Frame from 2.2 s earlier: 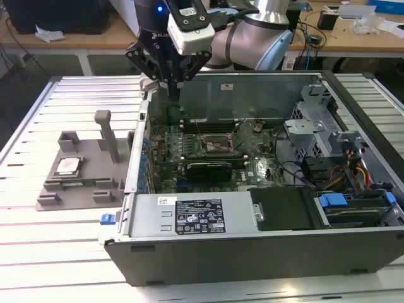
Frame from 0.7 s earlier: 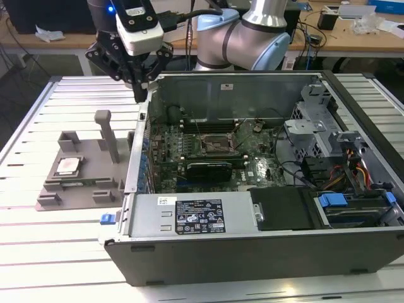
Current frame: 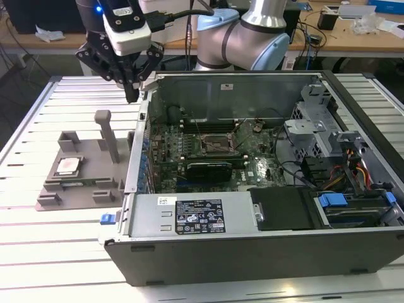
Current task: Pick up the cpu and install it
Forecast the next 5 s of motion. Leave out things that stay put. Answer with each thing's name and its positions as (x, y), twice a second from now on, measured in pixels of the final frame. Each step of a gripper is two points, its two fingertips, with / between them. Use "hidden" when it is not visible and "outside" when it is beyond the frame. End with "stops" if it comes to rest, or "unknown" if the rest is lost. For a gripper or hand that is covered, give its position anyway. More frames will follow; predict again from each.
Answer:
gripper: (135, 99)/(134, 99) (129, 99)/(129, 99) (123, 99)/(123, 99) (117, 99)/(116, 99) (108, 99)/(108, 99) (100, 99)/(100, 99) (92, 100)/(91, 100) (81, 100)/(81, 100) (70, 100)/(70, 100) (60, 100)/(60, 100) (50, 100)/(50, 100)

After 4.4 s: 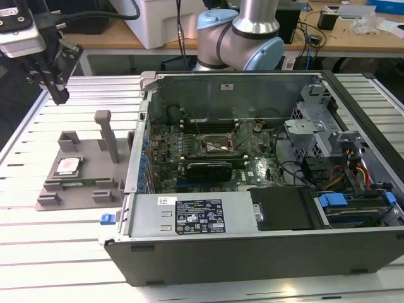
gripper: (62, 100)/(62, 100) (52, 100)/(51, 100) (39, 101)/(38, 101) (29, 101)/(28, 101) (26, 101)/(26, 101) (26, 101)/(26, 101) (26, 101)/(26, 101) (29, 101)/(23, 101) (40, 100)/(10, 99) (41, 100)/(12, 99) (45, 103)/(16, 103)

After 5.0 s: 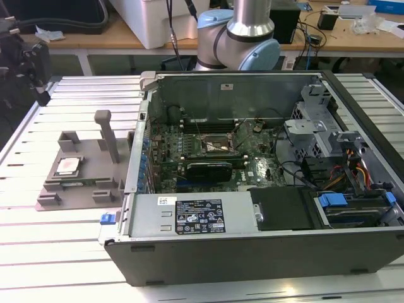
gripper: (45, 103)/(16, 103) (49, 108)/(20, 107) (51, 111)/(23, 110) (53, 115)/(25, 114) (55, 118)/(28, 118) (57, 122)/(30, 122) (59, 126)/(33, 126) (62, 131)/(37, 131) (65, 134)/(39, 134) (67, 136)/(41, 137) (69, 141)/(44, 142)

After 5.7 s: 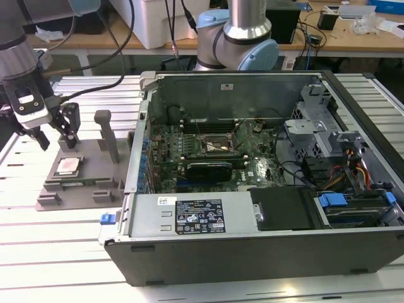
gripper: (72, 147)/(48, 148) (73, 150)/(49, 151) (75, 153)/(51, 154) (78, 158)/(54, 159) (78, 161)/(55, 163) (79, 163)/(56, 165) (79, 165)/(56, 167) stops

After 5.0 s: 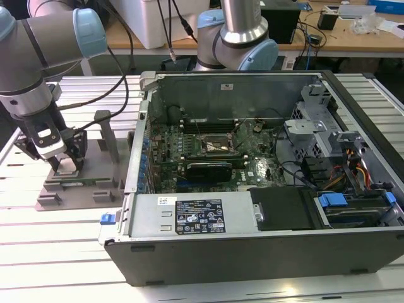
square silver CPU: (68, 165) (65, 160) (63, 156) (59, 151) (57, 147) (55, 143) (52, 140) (49, 135) (46, 130) (44, 126) (41, 121)
gripper: (78, 167)/(58, 169) (76, 163)/(56, 164) (73, 155)/(52, 157) (71, 151)/(50, 153) (69, 148)/(48, 149) (67, 144)/(45, 145) (66, 140)/(43, 142) (63, 135)/(40, 137) (60, 130)/(37, 131) (58, 126)/(35, 127) (56, 122)/(32, 123)

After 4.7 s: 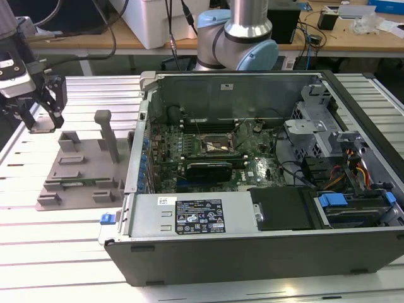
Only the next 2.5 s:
square silver CPU: (43, 125) (39, 119) (35, 112) (31, 105) (27, 97) (24, 93)
gripper: (58, 124)/(34, 126) (55, 119)/(31, 120) (53, 114)/(28, 115) (48, 105)/(23, 106) (44, 96)/(18, 97) (42, 92)/(15, 93)

